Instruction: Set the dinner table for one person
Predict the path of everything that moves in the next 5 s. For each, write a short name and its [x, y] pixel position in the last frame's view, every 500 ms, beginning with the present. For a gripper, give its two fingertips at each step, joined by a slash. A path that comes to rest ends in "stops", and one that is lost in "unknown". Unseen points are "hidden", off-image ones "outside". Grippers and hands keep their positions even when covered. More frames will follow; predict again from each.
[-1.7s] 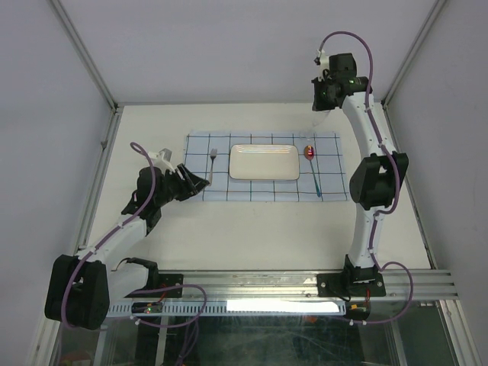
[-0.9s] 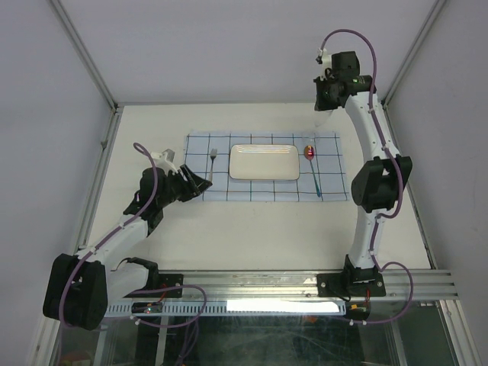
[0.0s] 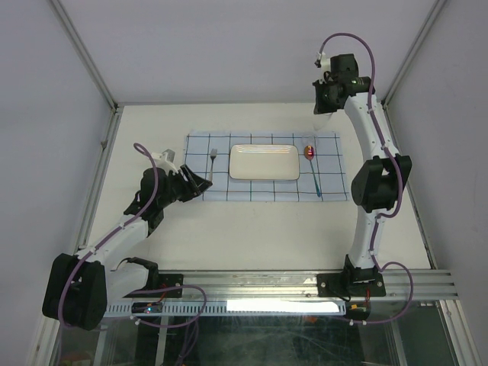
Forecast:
robot's left gripper: [202, 186]/[211, 182] [202, 186]/[210, 182] [203, 187]/[211, 184] [202, 188]/[211, 184] [203, 188]/[211, 184] [203, 187]/[212, 183] [196, 170]/[211, 167] [181, 163]/[204, 159] [168, 158]/[194, 157] [161, 164]/[188, 162] [160, 165]/[187, 163]
robot's right gripper: [317, 112]/[317, 112] [316, 112]/[317, 112] [314, 111]/[318, 110] [312, 108]/[319, 107] [309, 95]/[316, 93] [314, 64]/[324, 61] [347, 57]/[375, 54] [351, 96]/[384, 97] [339, 133]/[368, 135] [331, 152]/[358, 155] [329, 153]/[356, 157]

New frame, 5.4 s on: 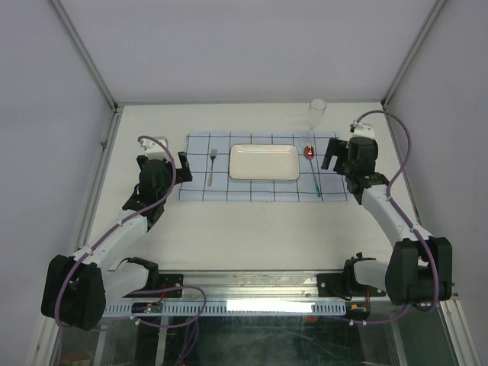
robot's left gripper: [160, 165]/[187, 163] [160, 166]/[187, 164] [147, 167]/[174, 162] [143, 165]/[170, 160] [143, 166]/[169, 161] [144, 169]/[170, 165] [144, 172]/[169, 168] [146, 173]/[170, 169] [150, 170]/[174, 168] [152, 174]/[176, 173] [152, 173]/[176, 173]
robot's right gripper: [327, 158]/[352, 162] [326, 158]/[352, 162] [326, 157]/[352, 161] [326, 157]/[351, 161] [325, 158]/[350, 161] [323, 160]/[348, 163] [321, 162]/[345, 164] [321, 163]/[345, 165] [326, 173]/[350, 176] [325, 172]/[349, 176] [325, 169]/[350, 172]

